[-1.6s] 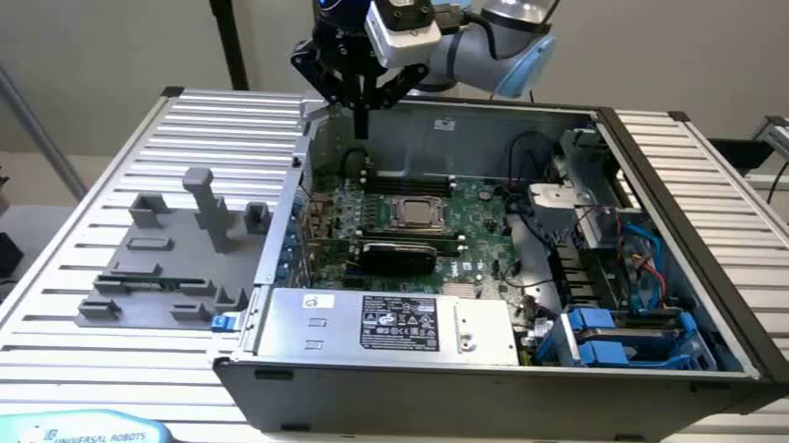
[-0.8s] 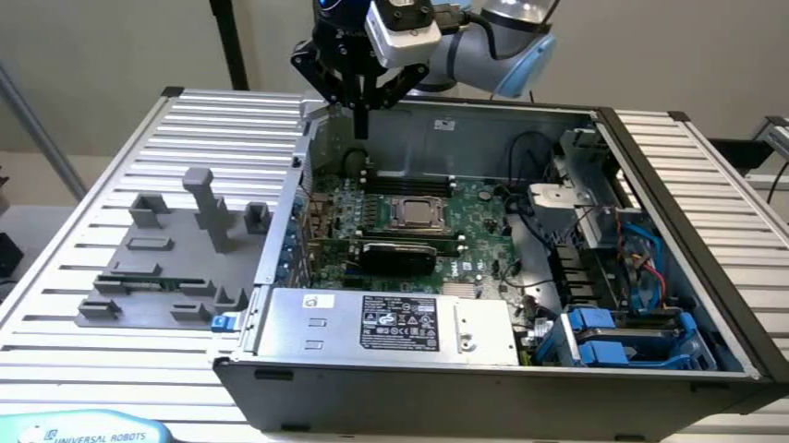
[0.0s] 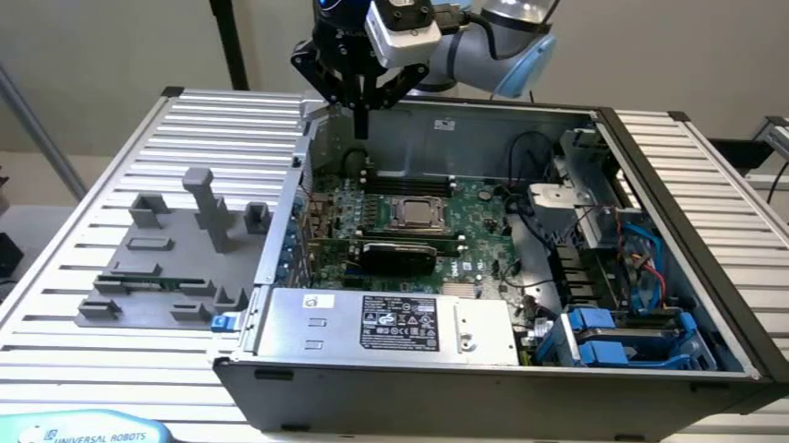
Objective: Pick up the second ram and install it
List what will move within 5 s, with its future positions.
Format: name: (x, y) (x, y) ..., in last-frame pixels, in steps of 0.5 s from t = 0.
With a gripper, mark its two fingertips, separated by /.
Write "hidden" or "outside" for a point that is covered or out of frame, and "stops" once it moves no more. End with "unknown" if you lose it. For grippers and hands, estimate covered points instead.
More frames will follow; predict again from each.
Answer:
gripper: (363, 134)/(363, 134) (348, 134)/(348, 134) (327, 133)/(327, 133) (306, 132)/(305, 132) (285, 132)/(284, 132) (263, 132)/(263, 131) (242, 132)/(241, 132) (220, 134)/(219, 134) (199, 137)/(199, 137) (179, 142)/(178, 142) (159, 148)/(159, 148)

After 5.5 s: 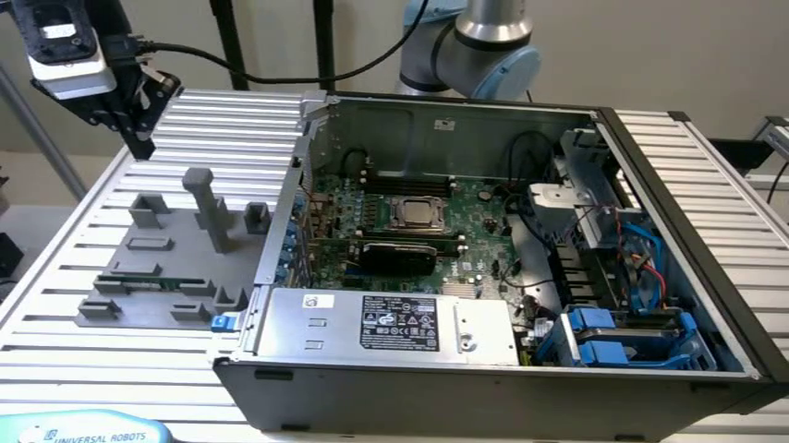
gripper: (146, 155)/(146, 154) (139, 164)/(138, 164) (132, 173)/(131, 173) (127, 179)/(126, 179) (127, 183)/(126, 183) stops

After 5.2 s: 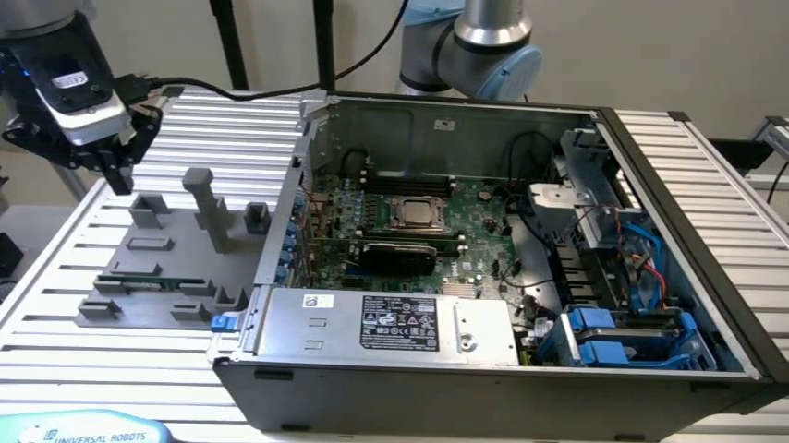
gripper: (126, 190)/(126, 190) (126, 191)/(126, 191) (126, 193)/(126, 193) (127, 195)/(126, 195) (127, 197)/(126, 197) (127, 199)/(127, 199) (128, 201)/(127, 202) (128, 204)/(128, 204) (129, 207)/(129, 207) stops

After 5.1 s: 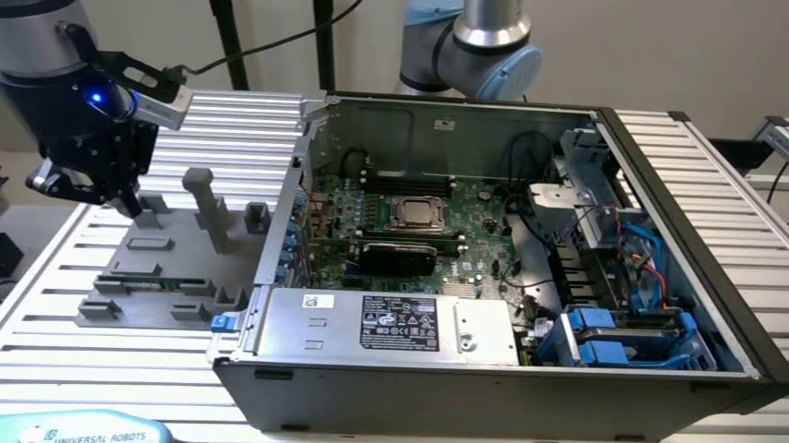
gripper: (131, 213)/(131, 213) (133, 216)/(132, 217) (134, 219)/(134, 220) (135, 222)/(135, 223) (137, 226)/(137, 227) (139, 231)/(138, 231) (135, 236)/(134, 237) (134, 236)/(129, 247) (138, 239)/(129, 257) (139, 247)/(130, 265) (143, 254)/(134, 272)

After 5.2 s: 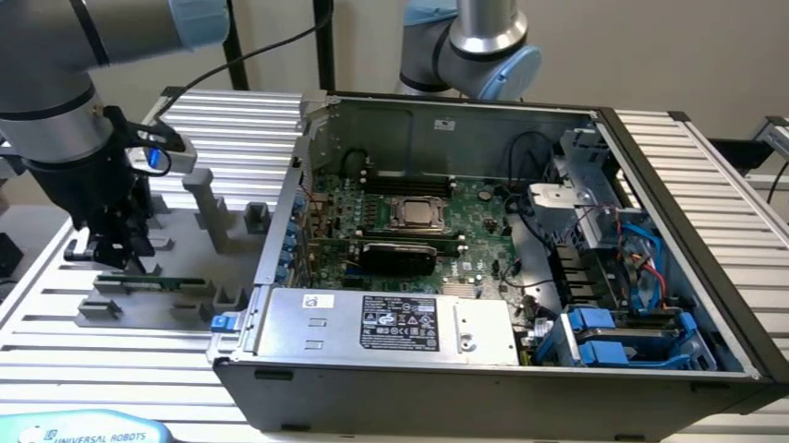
gripper: (146, 257)/(137, 274) (153, 261)/(145, 279) (155, 266)/(148, 283) (158, 269)/(151, 287) (161, 272)/(154, 290) (163, 277)/(157, 291) (161, 280)/(158, 288) stops

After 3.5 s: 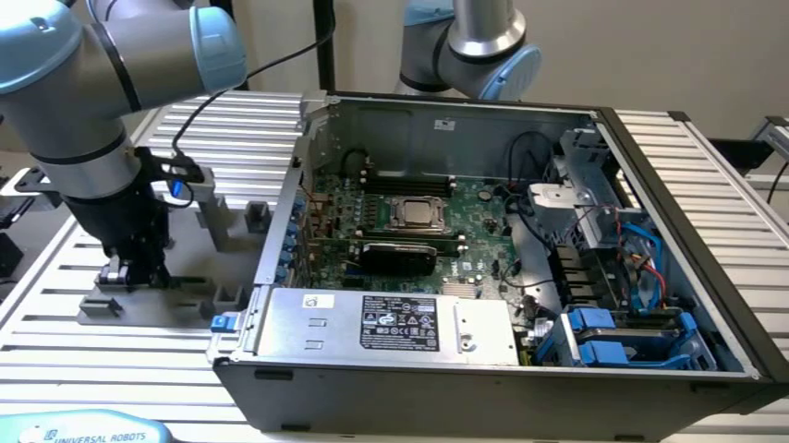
green RAM stick: (153, 282) (152, 280) (151, 279) (150, 277) (148, 273) (143, 262) (138, 250) (133, 239) (138, 224) (145, 208) (152, 193)
gripper: (160, 283)/(159, 285) (160, 283)/(159, 285) (161, 282)/(159, 285) (160, 282)/(159, 284) (155, 274)/(154, 277) (149, 263)/(148, 266) (143, 252)/(142, 254) (139, 240)/(138, 242) (140, 226)/(138, 229) (145, 212)/(143, 215) (154, 197)/(153, 200)

